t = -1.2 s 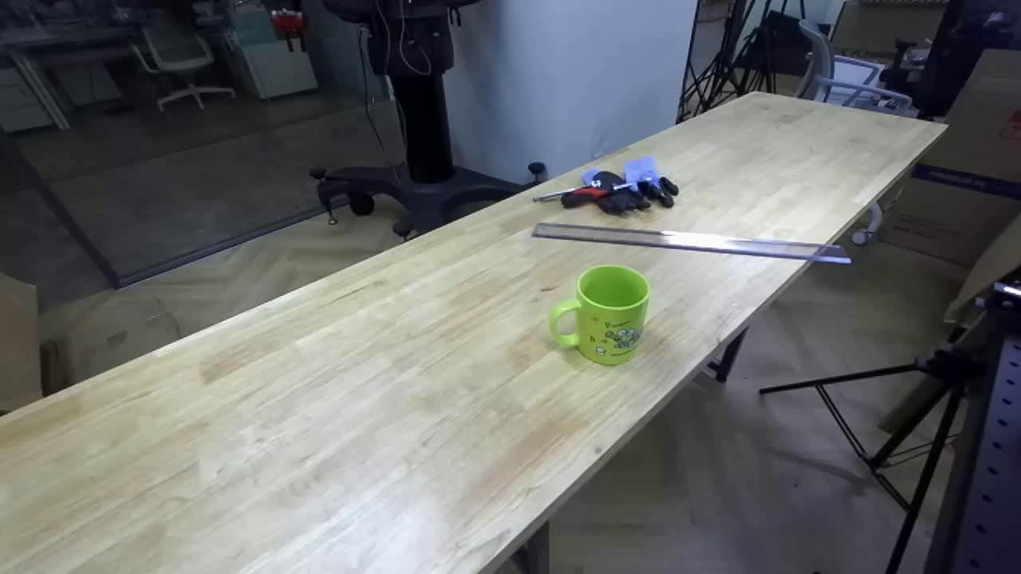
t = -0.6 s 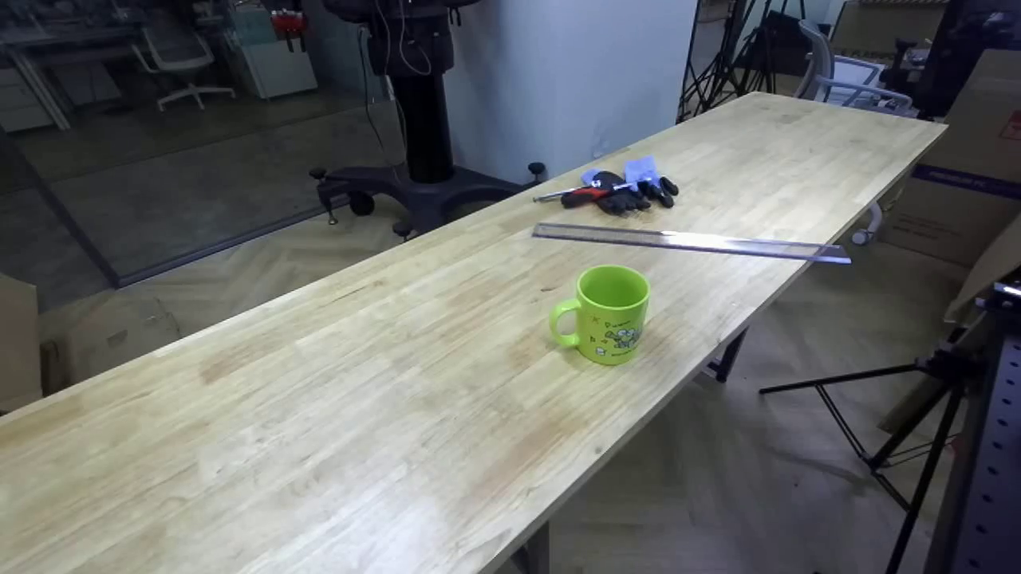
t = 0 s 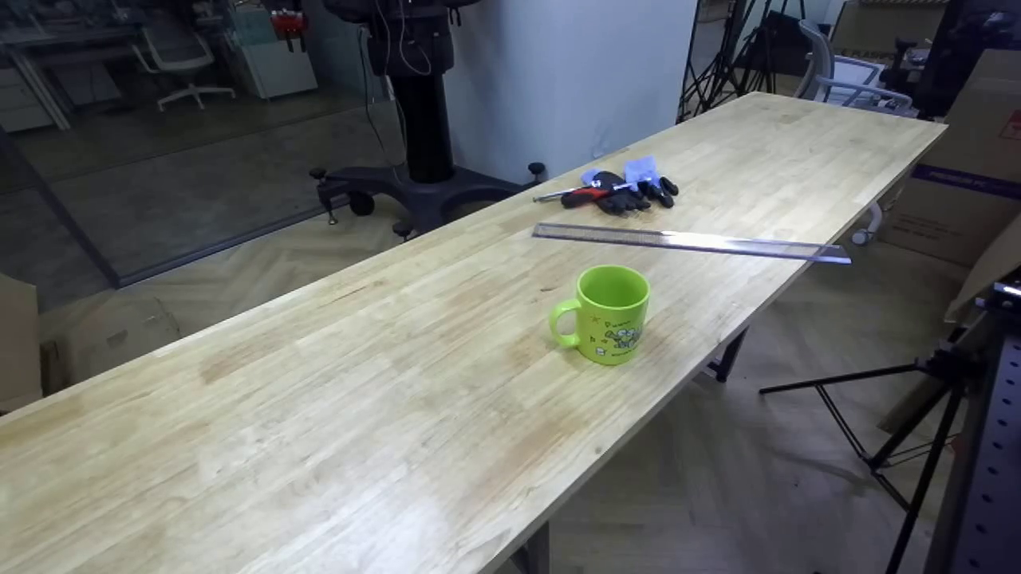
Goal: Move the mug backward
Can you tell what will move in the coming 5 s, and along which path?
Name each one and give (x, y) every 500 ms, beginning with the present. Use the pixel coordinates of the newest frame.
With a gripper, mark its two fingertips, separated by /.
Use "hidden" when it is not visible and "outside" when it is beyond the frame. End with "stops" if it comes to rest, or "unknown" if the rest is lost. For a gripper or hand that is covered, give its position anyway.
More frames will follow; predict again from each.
gripper: outside outside (672, 56)/(616, 67) (669, 167)/(616, 187) (667, 191)/(614, 213) (662, 228)/(614, 257) (661, 261)/(616, 291) (652, 290)/(630, 306) (635, 304)/(631, 308) (640, 308)/(635, 312) (643, 308)/(639, 311)

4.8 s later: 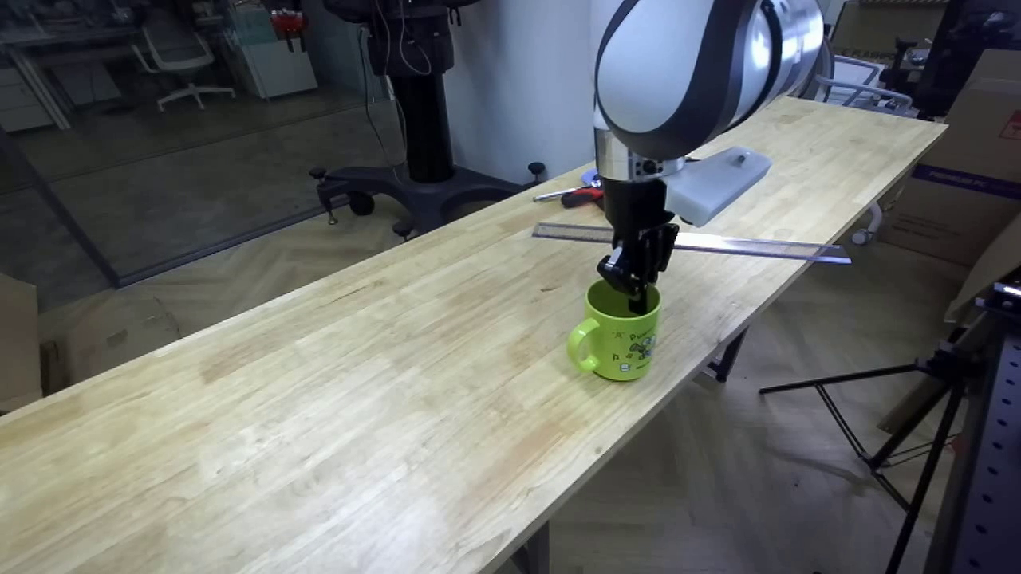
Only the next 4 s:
green mug: (619, 330) (598, 300) (574, 269) (540, 270) (488, 278) (473, 283) stops
gripper: (643, 308)/(639, 311) (639, 304)/(635, 307) (605, 258)/(600, 260) (577, 257)/(572, 258) (517, 268)/(511, 270) (504, 272)/(498, 274) (513, 262)/(479, 272) (498, 225)/(436, 240) (483, 196)/(409, 208)

